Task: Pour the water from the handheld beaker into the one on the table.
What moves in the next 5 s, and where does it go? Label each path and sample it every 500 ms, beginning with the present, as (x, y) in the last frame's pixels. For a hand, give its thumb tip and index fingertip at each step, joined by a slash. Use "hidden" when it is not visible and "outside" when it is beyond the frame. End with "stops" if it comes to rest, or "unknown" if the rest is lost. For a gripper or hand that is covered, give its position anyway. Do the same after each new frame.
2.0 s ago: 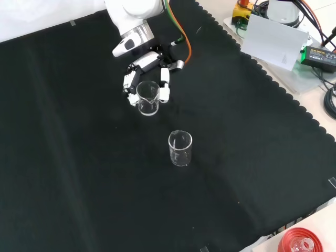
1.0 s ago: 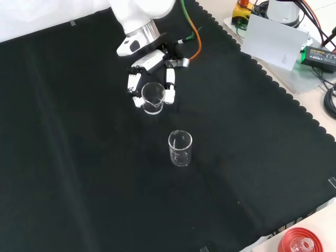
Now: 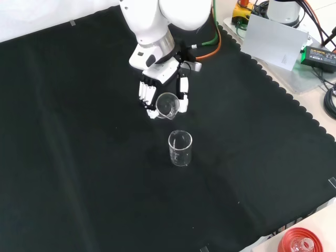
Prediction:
clear glass beaker: (167, 106) (171, 110) (174, 114) (177, 117) (178, 119) (178, 120) (176, 121) (175, 120) (175, 119) stops
white five-fingered robot hand: (182, 110)/(155, 116) (184, 114)/(158, 120) (187, 117)/(162, 124) (189, 120)/(164, 127) (189, 122)/(165, 129) (189, 122)/(165, 131) (188, 122)/(165, 131) (187, 122)/(163, 131) (186, 120)/(162, 130) stops

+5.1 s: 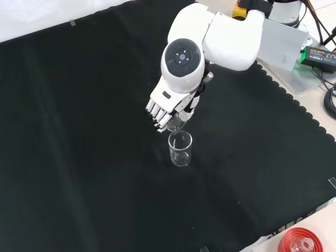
clear glass beaker: (176, 118) (177, 119) (179, 119) (180, 119) (180, 119) (182, 120) (183, 122) (182, 122) stops
white five-fingered robot hand: (187, 119)/(164, 129) (189, 119)/(165, 131) (190, 120)/(166, 132) (191, 119)/(167, 131) (191, 119)/(168, 132) (193, 121)/(170, 134) (195, 124)/(171, 136) (193, 123)/(170, 136) stops

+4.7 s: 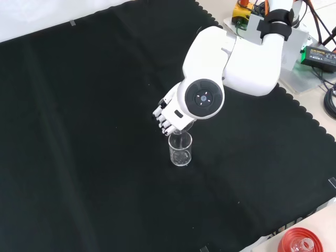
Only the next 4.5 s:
clear glass beaker: (181, 119) (180, 121) (180, 121) (180, 120) (180, 120) (181, 121) (182, 120) (181, 117) (178, 113) (171, 110)
white five-fingered robot hand: (193, 120)/(169, 133) (192, 122)/(167, 135) (191, 122)/(167, 135) (191, 121)/(167, 135) (192, 121)/(167, 134) (193, 121)/(169, 135) (194, 121)/(169, 134) (193, 118)/(168, 129) (191, 115)/(165, 124) (184, 114)/(157, 121)

